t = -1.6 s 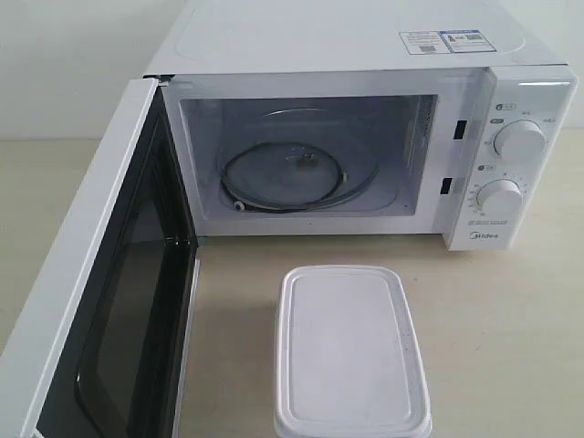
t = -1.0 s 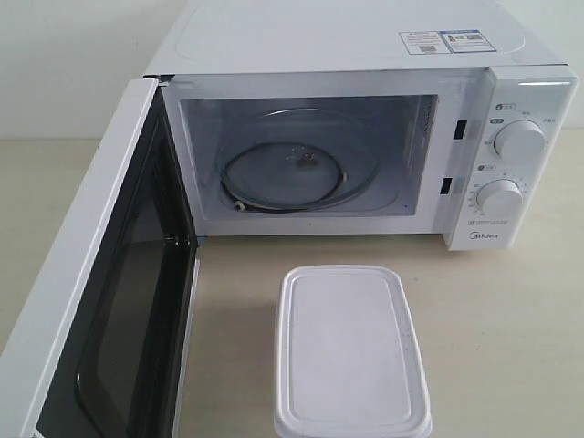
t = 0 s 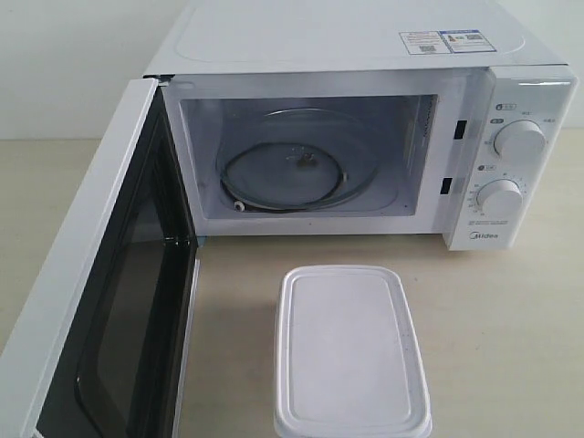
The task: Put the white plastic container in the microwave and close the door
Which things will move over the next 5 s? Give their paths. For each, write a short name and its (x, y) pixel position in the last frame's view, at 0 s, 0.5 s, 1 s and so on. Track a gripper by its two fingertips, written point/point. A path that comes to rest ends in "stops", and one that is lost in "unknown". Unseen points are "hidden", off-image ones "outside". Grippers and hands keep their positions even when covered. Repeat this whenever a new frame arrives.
white plastic container: (351, 354) (351, 354) (351, 354) (351, 354) (351, 354) (351, 354) (349, 355) (342, 357) (348, 334) (358, 318) (370, 334)
robot's right gripper: outside (409, 252)/(409, 252) (392, 301)/(392, 301) (414, 313)/(414, 314) (401, 319)/(429, 338) (389, 327)/(421, 342) (384, 335)/(412, 351) (389, 340)/(394, 343) (405, 290)/(410, 293) (437, 293)/(442, 296) (448, 315)/(454, 318)

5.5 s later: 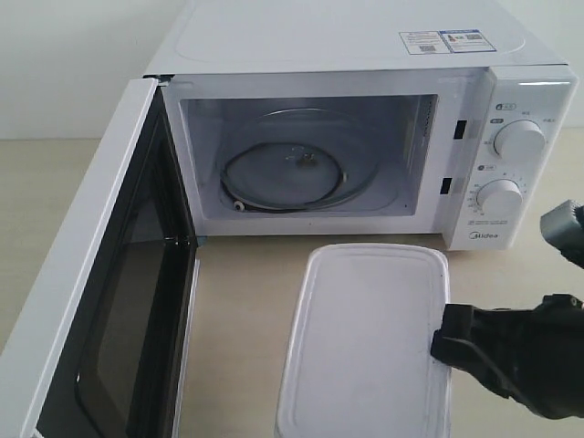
white plastic container: (367, 351) (348, 294) (342, 266) (312, 231) (319, 201) (304, 170) (293, 154) (317, 162) (317, 162) (315, 161) (307, 157)
robot's right gripper: (439, 341)/(447, 345) (400, 290)/(407, 296) (394, 283)/(400, 289) (346, 246)/(351, 253) (350, 222)/(353, 229) (329, 187)/(332, 193) (317, 171)/(319, 177) (324, 154)/(331, 177) (282, 193)/(301, 204) (314, 204)/(314, 203) (280, 171)/(280, 171)

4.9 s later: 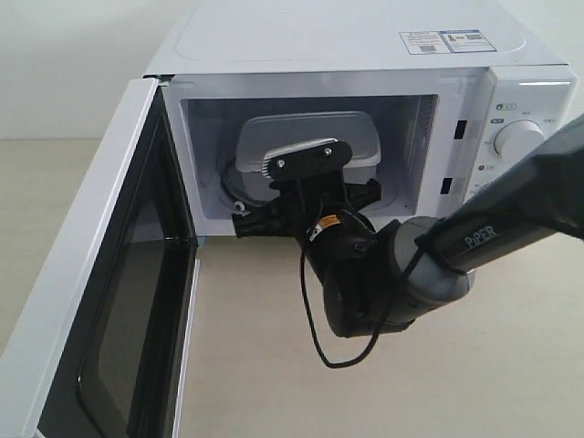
robot's right gripper: (286, 176)/(286, 176) (283, 182)/(283, 182) (321, 226)/(322, 226) (350, 288)/(350, 288) (352, 301)/(352, 301) (354, 311)/(355, 311) outside outside outside stops

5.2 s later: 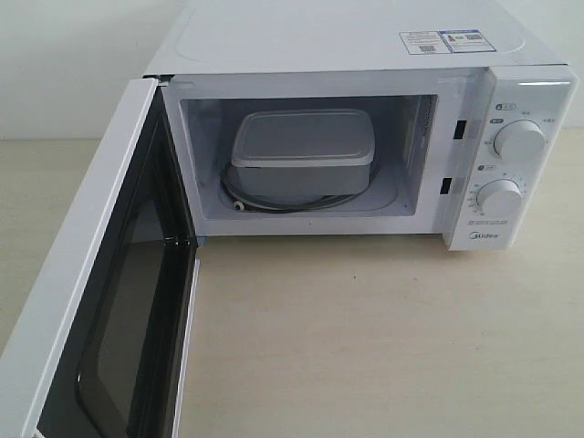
white microwave door: (109, 292) (109, 292) (109, 292) (109, 292) (128, 295) (159, 301) (308, 254) (312, 225) (316, 196) (319, 173) (319, 173)
robot's left gripper: outside outside outside outside outside (81, 210)/(82, 213) (184, 98)/(185, 99) (204, 108)/(205, 109) (194, 102)/(196, 103) (210, 83)/(212, 83) (139, 47)/(141, 48)

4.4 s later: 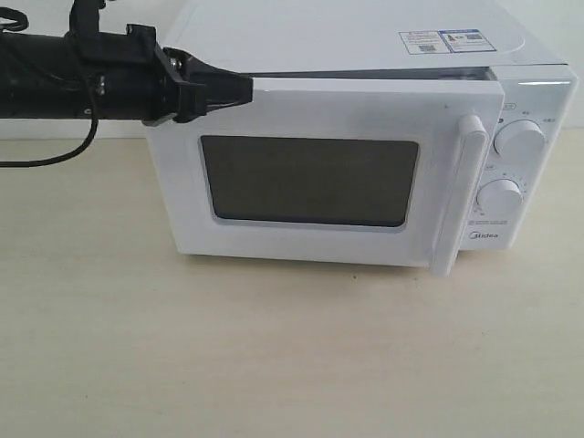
robot's left gripper: (202, 74)/(204, 74) (162, 60)/(163, 61) (6, 66)/(9, 67) outside stops
robot's right gripper: outside outside outside outside outside (460, 169)/(460, 169) (521, 124)/(521, 124) (469, 95)/(469, 95) (395, 113)/(395, 113) (382, 128)/(382, 128) (375, 113)/(375, 113)

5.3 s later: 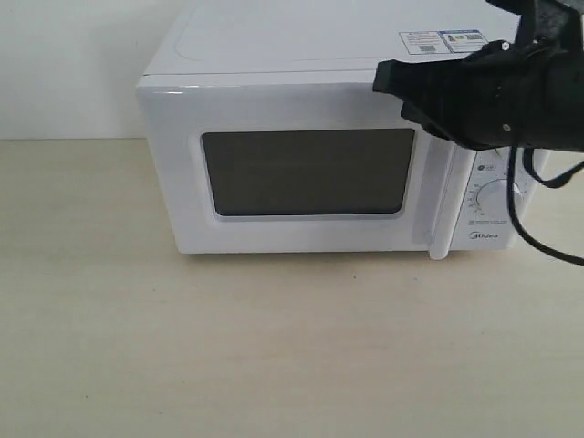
robot's right gripper: (410, 103)/(410, 104) (476, 16)/(476, 16) (481, 3)/(482, 3) (481, 3)/(482, 3) (481, 3)/(482, 3) (481, 3)/(482, 3) (481, 3)/(482, 3) (482, 3)/(482, 3) (482, 3)/(482, 3) (482, 3)/(482, 3) outside

